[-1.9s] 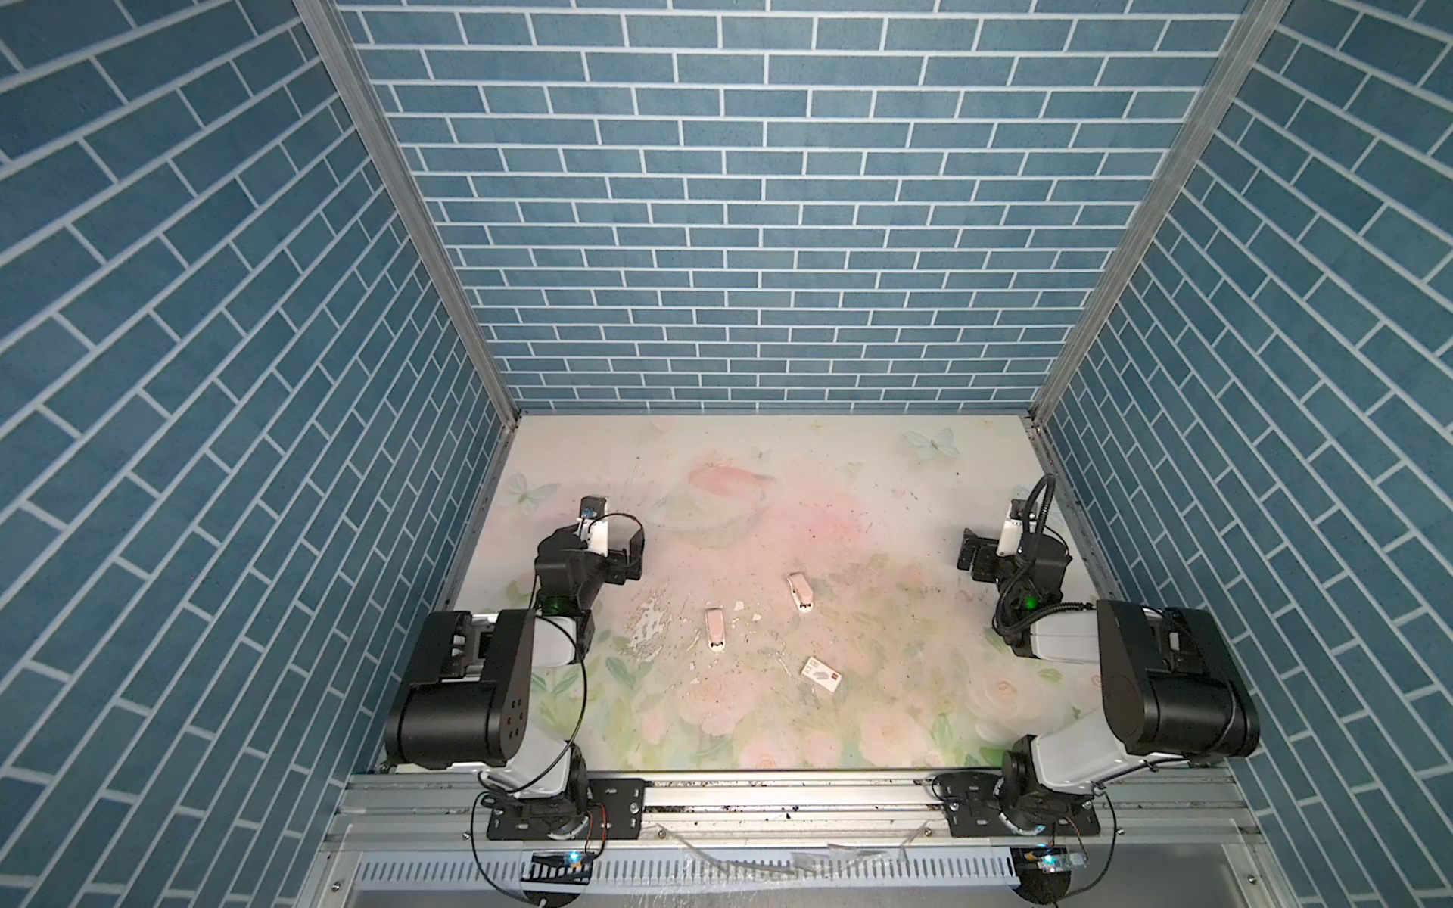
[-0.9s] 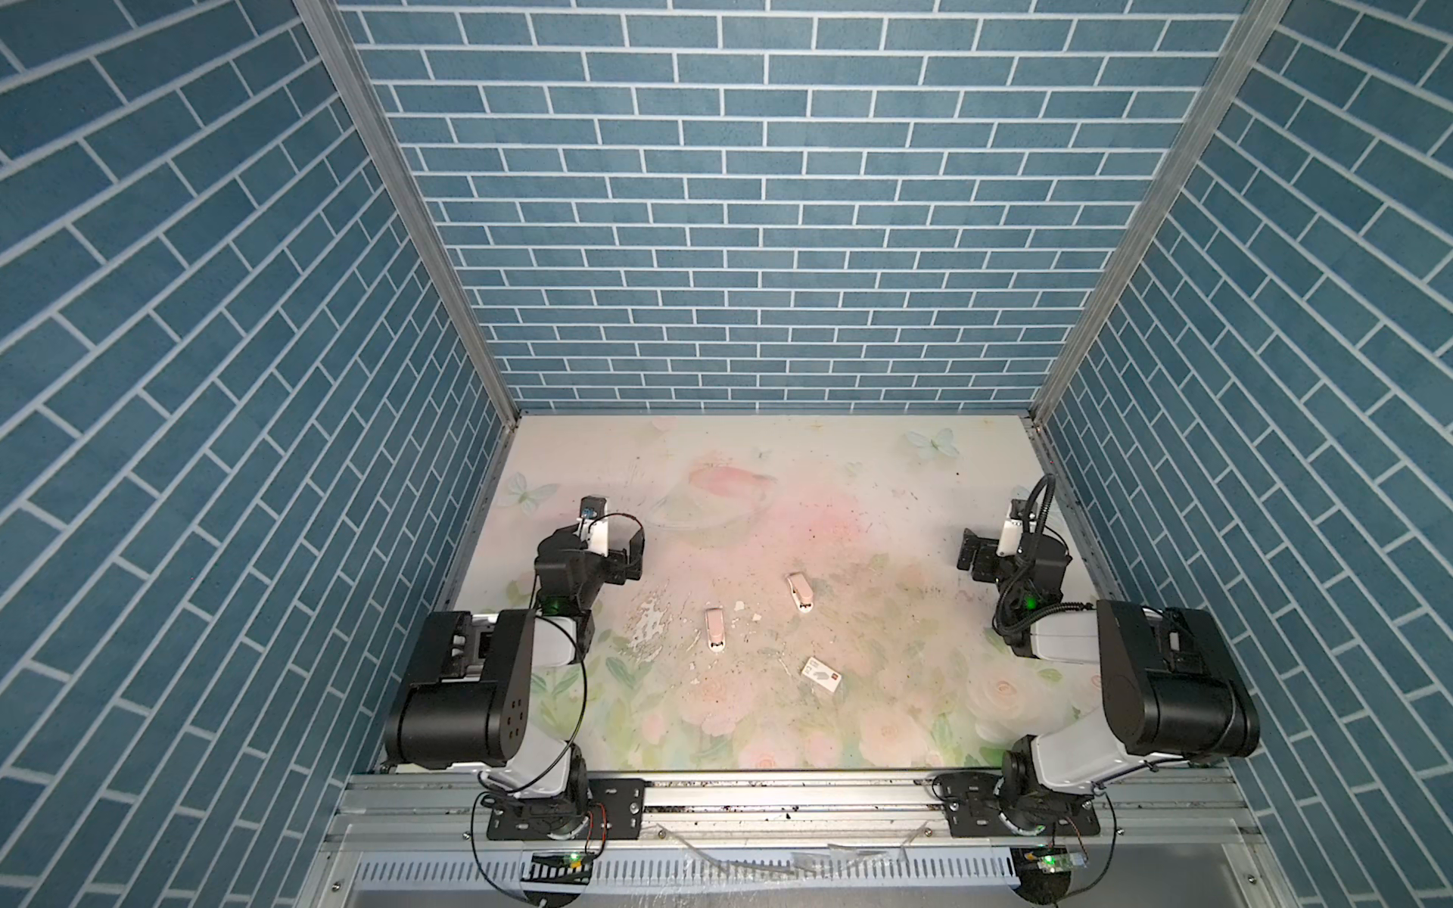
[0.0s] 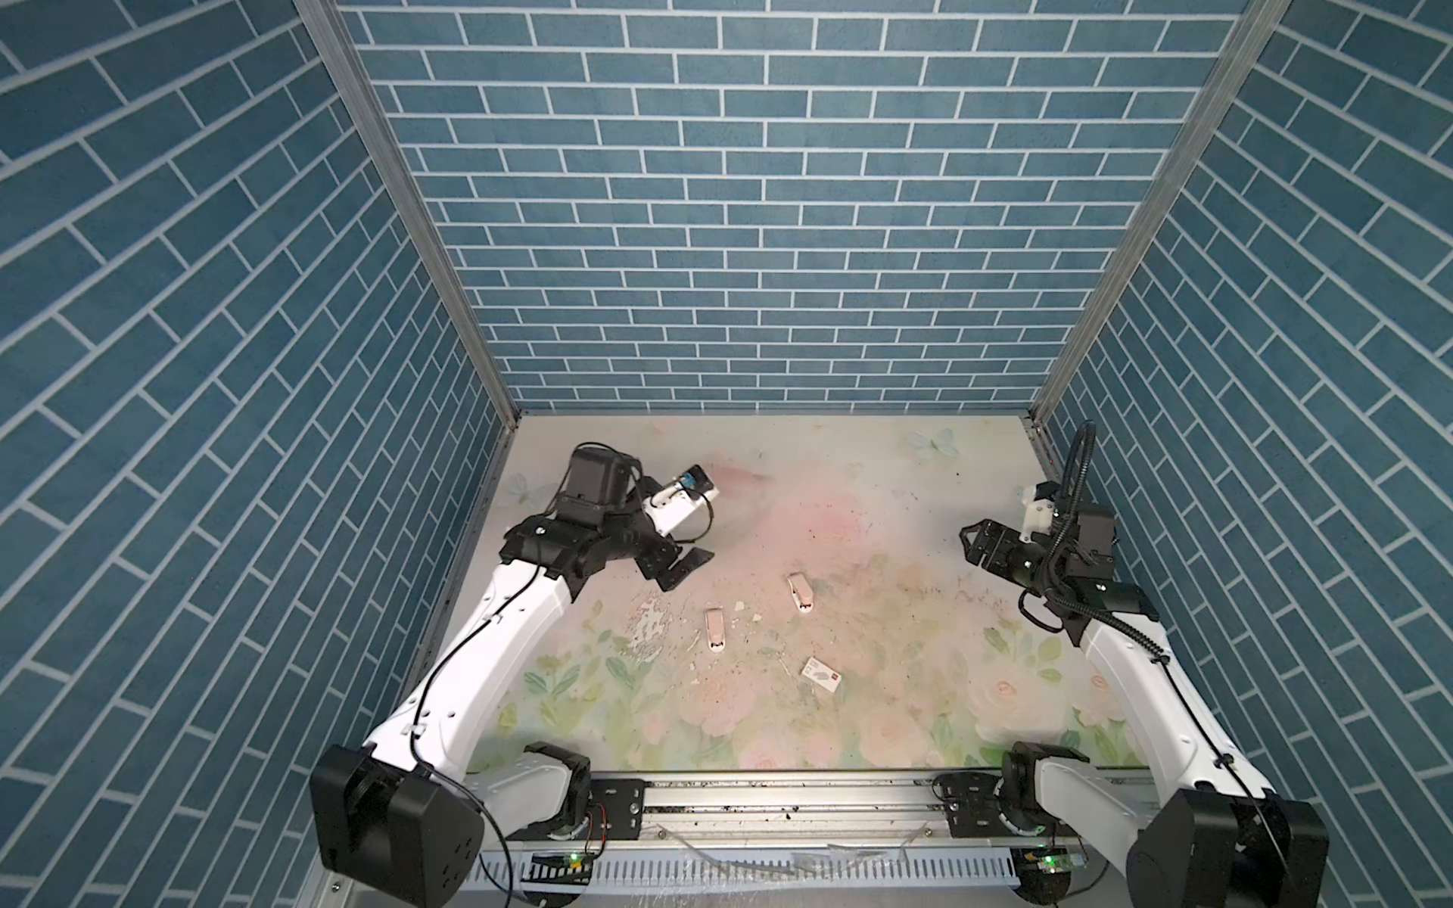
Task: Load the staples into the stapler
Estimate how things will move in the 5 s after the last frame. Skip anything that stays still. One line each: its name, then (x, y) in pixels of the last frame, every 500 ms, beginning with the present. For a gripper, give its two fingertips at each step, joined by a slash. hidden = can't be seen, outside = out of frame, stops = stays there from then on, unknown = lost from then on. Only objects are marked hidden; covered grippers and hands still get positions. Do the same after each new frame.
robot's left gripper: (676, 502)/(709, 554) (783, 621)/(780, 677) (823, 652)/(815, 696) (821, 660)/(814, 702) (823, 655)/(817, 695) (818, 667)/(816, 693) (828, 664)/(829, 689) (821, 659)/(825, 702) (805, 658)/(810, 696) (809, 661)/(814, 688) (812, 664)/(815, 685)
robot's right gripper: (962, 531)/(1002, 549) (924, 612)/(945, 631) (933, 637)/(949, 654) (940, 634)/(957, 651) (940, 639)/(957, 657) (925, 646)/(939, 663) (914, 642)/(927, 659) (905, 644)/(918, 661) (881, 644)/(891, 659) (857, 648)/(867, 661) (842, 655)/(851, 666)

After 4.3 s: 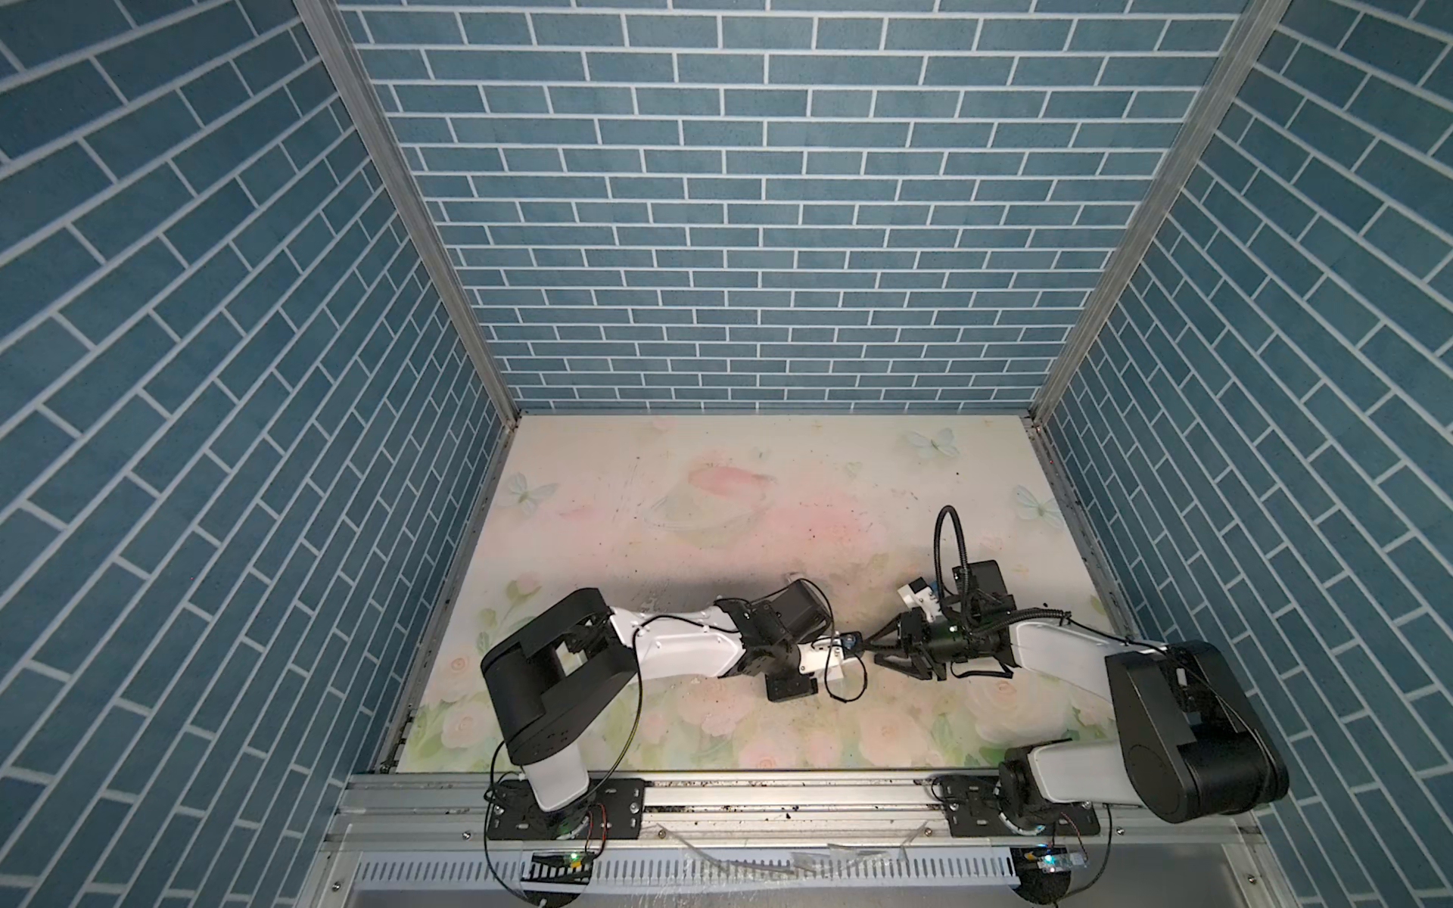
robot's right gripper: (864, 646)/(874, 660) (846, 651)/(855, 663) (832, 659)/(842, 670) (827, 660)/(836, 669) (827, 660)/(835, 670) (827, 660)/(835, 669) (831, 658)/(840, 667) stops

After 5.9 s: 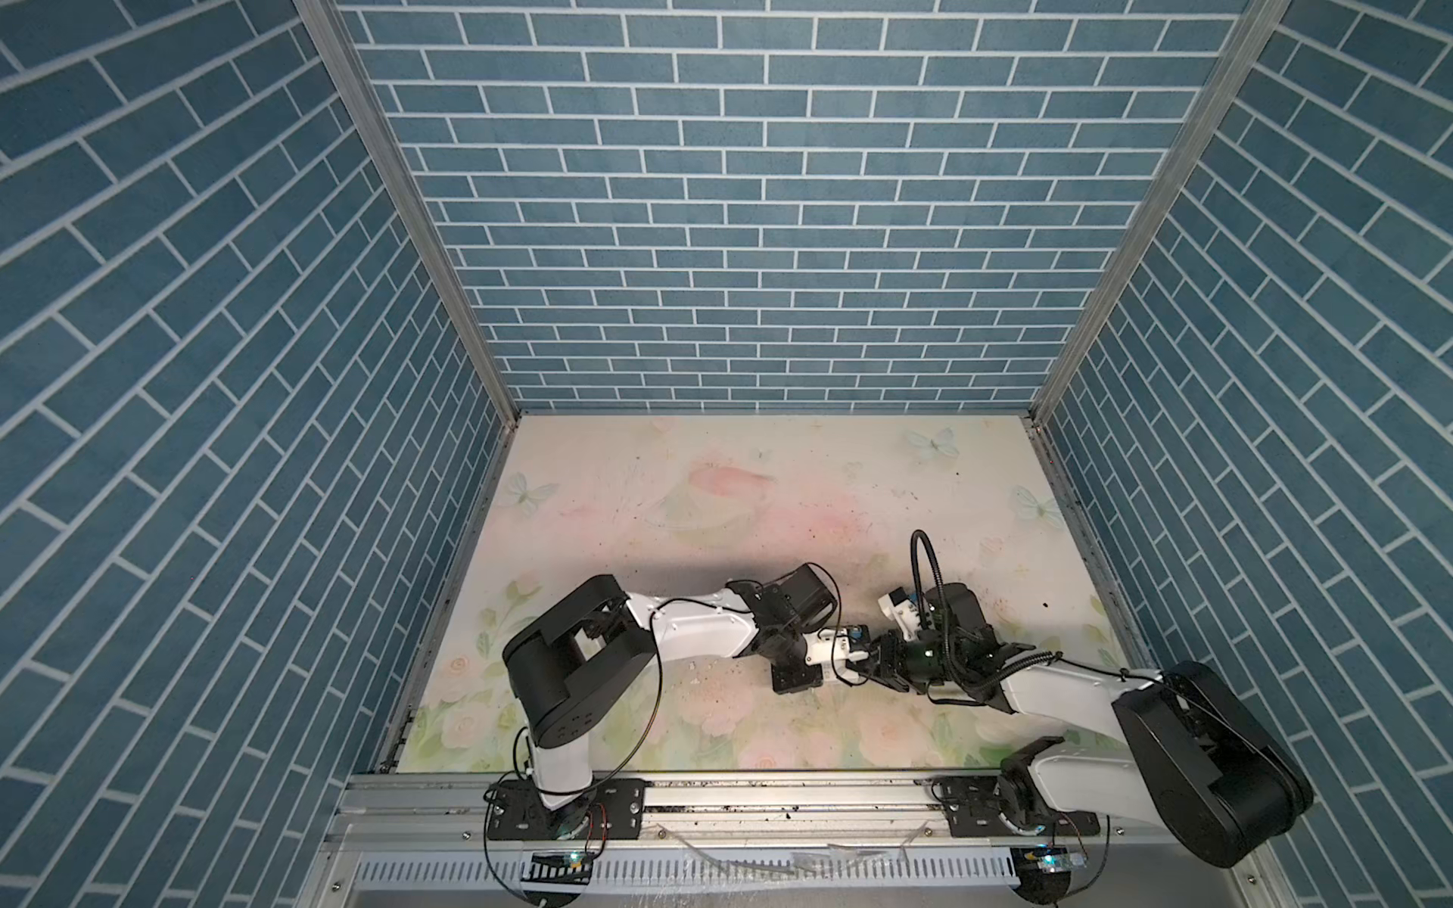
robot's left gripper: (815, 669)/(818, 686) (815, 669)/(817, 686) (813, 668)/(815, 685) (811, 669)/(813, 686) (804, 669)/(805, 685) (796, 667)/(798, 684) (794, 657)/(798, 696) (798, 608)/(805, 658) (798, 542)/(795, 589) (809, 566)/(792, 608) (813, 580)/(800, 610)
robot's right gripper: (847, 664)/(853, 668) (848, 668)/(851, 671) (848, 669)/(849, 669) (850, 670)/(850, 670) (859, 669)/(860, 669) (872, 668)/(877, 672) (879, 658)/(891, 666) (888, 640)/(900, 647) (895, 632)/(908, 639) stops

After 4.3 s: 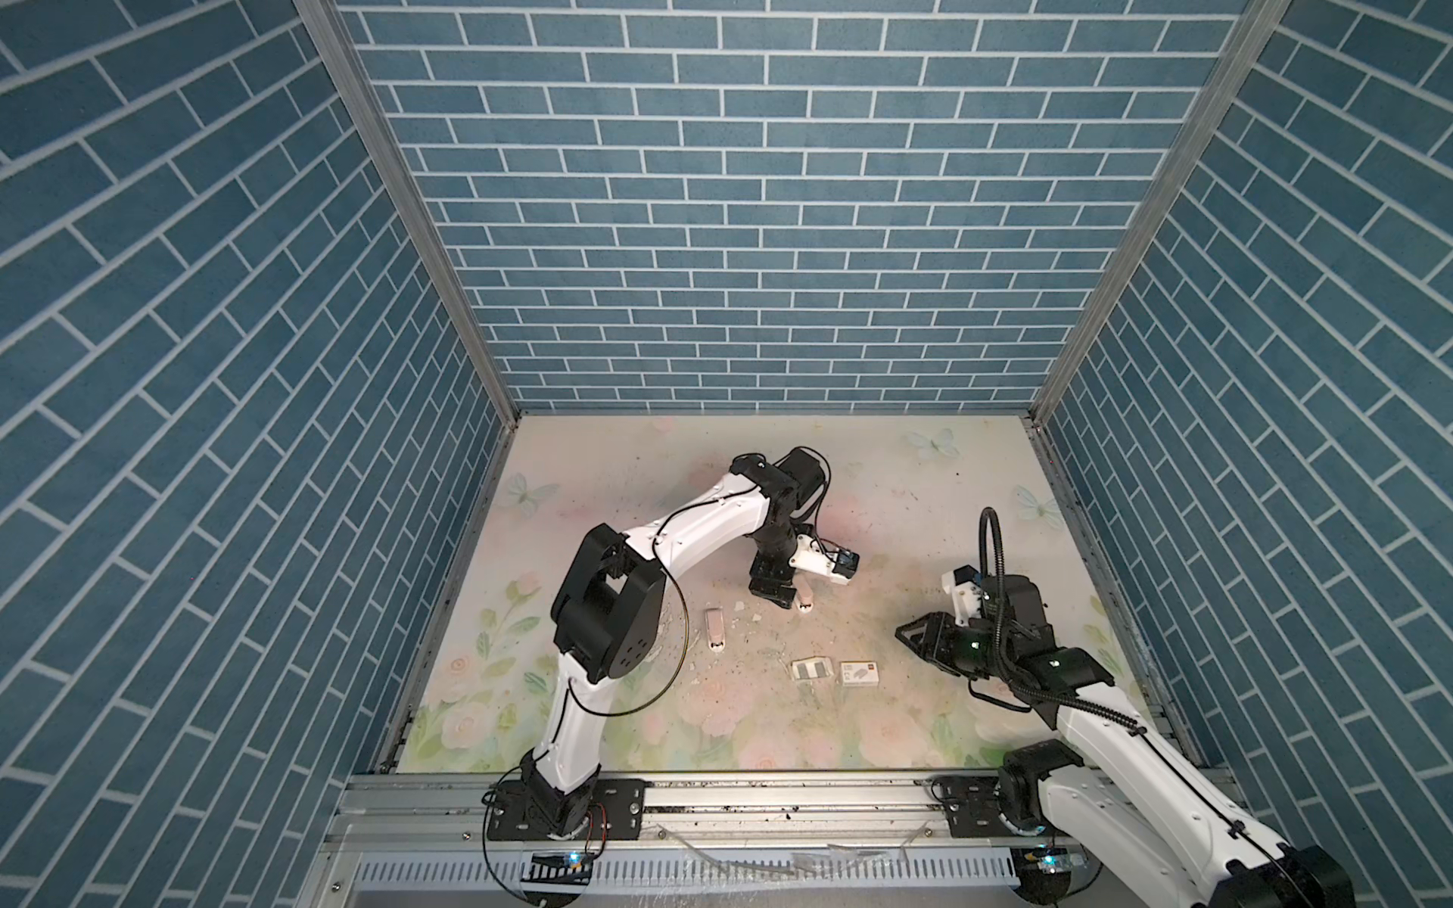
robot's left gripper: (801, 563)/(786, 607) (817, 574)/(802, 609) (808, 584)/(800, 603) (806, 585)/(799, 604) (806, 578)/(800, 603) (806, 585)/(803, 601) (804, 589)/(801, 607) (806, 588)/(804, 602) (807, 587)/(805, 599) stops
robot's right gripper: (897, 632)/(910, 639) (899, 637)/(911, 645) (901, 637)/(913, 644) (901, 636)/(912, 644) (900, 637)/(912, 645) (898, 636)/(909, 644) (896, 637)/(907, 644) (896, 637)/(907, 644) (894, 637)/(904, 644) (877, 613)/(887, 620) (841, 588)/(849, 594)

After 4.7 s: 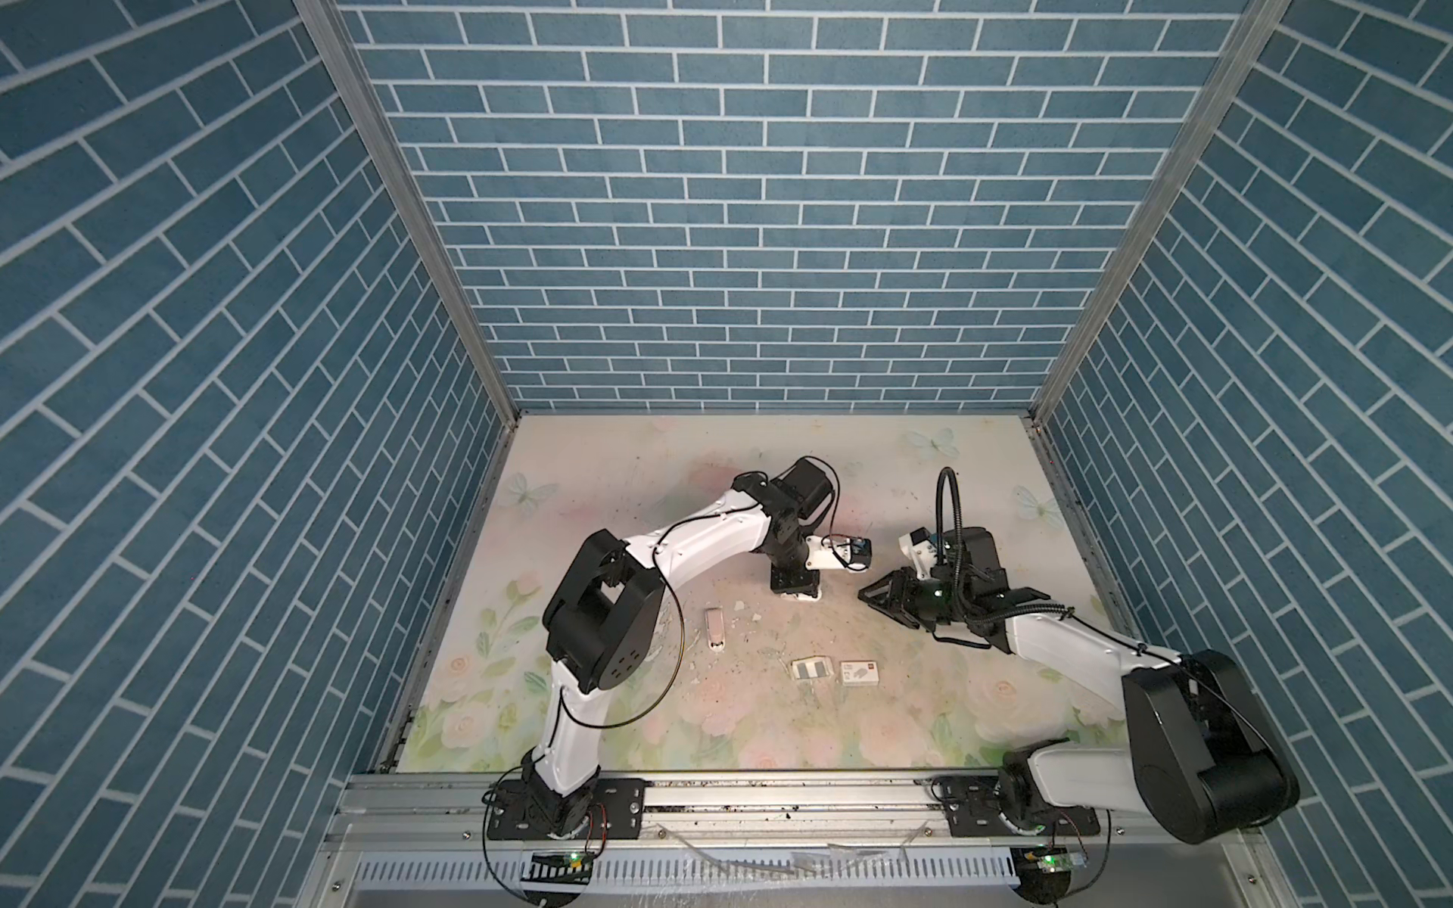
pink mini stapler: (801, 590) (804, 590) (808, 590) (811, 586) (815, 580) (815, 572) (817, 566) (834, 575) stops
robot's left gripper: (813, 580)/(813, 593) (816, 579)/(816, 592) (819, 579)/(820, 592) (824, 574)/(825, 587) (839, 555)/(841, 568) (839, 549)/(842, 561) (842, 543)/(845, 552) (858, 546)/(859, 553) stops
robot's right gripper: (859, 595)/(868, 602) (829, 584)/(836, 589) (823, 588)/(829, 593) (822, 587)/(828, 592) (819, 592)/(824, 596) (827, 602)/(836, 609) (836, 590)/(846, 592) (838, 585)/(847, 583) (833, 583)/(840, 580) stops

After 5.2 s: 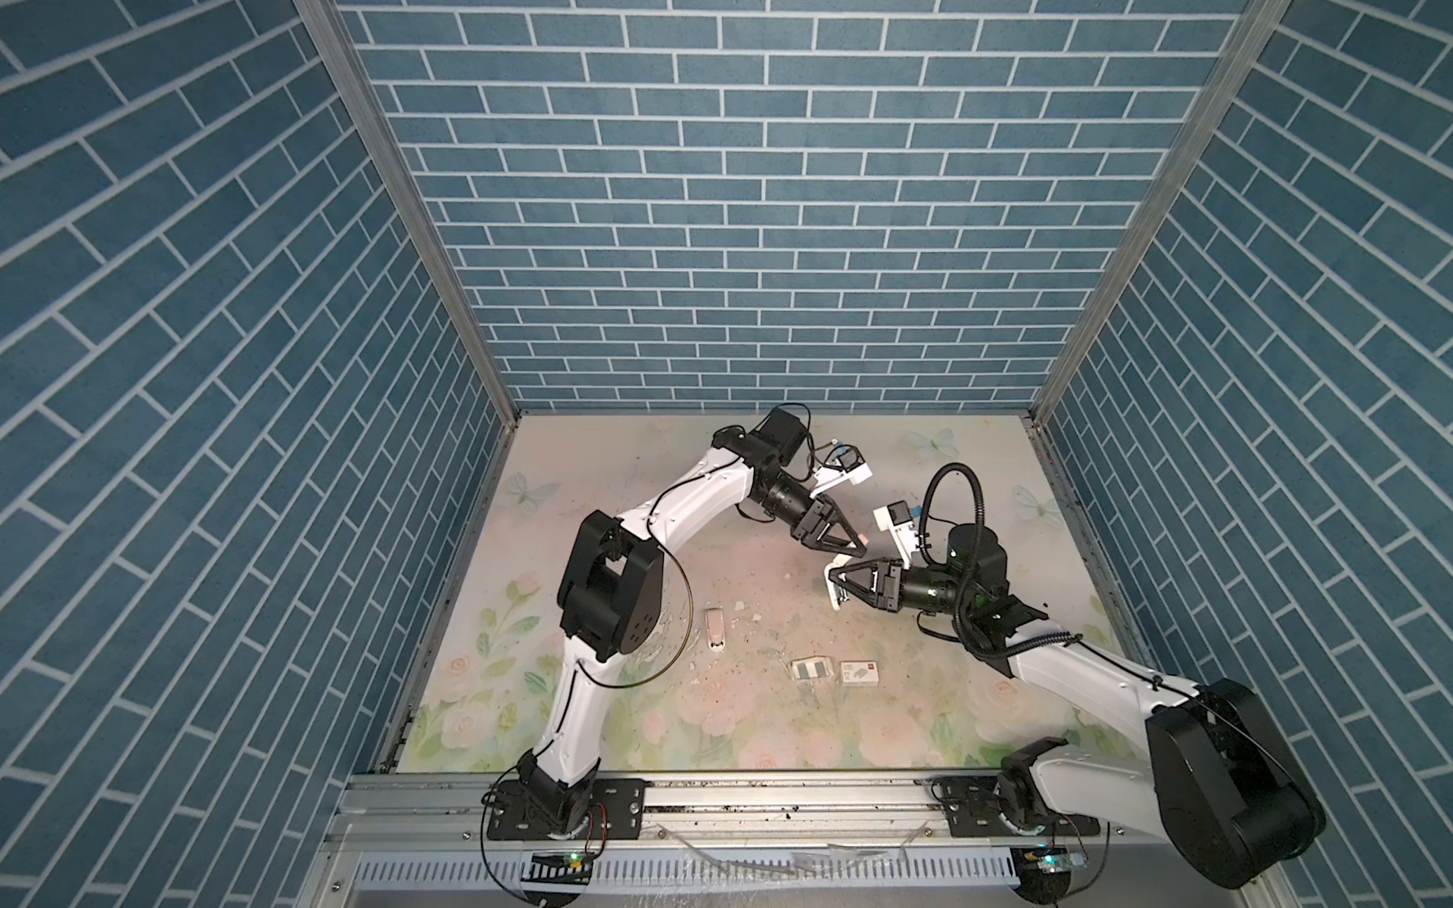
pink mini stapler: (842, 572) (855, 564) (871, 569) stops
robot's left gripper: (859, 544)/(863, 552) (805, 491)/(820, 506) (733, 498)/(755, 525) (722, 521)/(740, 554) (721, 533)/(736, 567) (722, 538)/(731, 573) (723, 570)/(715, 609) (729, 611)/(705, 645) (733, 619)/(709, 646) (727, 627)/(712, 644) (725, 625)/(718, 636)
robot's right gripper: (830, 573)/(834, 572) (839, 574)/(846, 573) (865, 579)/(877, 578) (865, 587)/(879, 585) (860, 586)/(878, 583) (861, 585)/(882, 581) (879, 608)/(900, 605) (905, 624)/(925, 627) stops

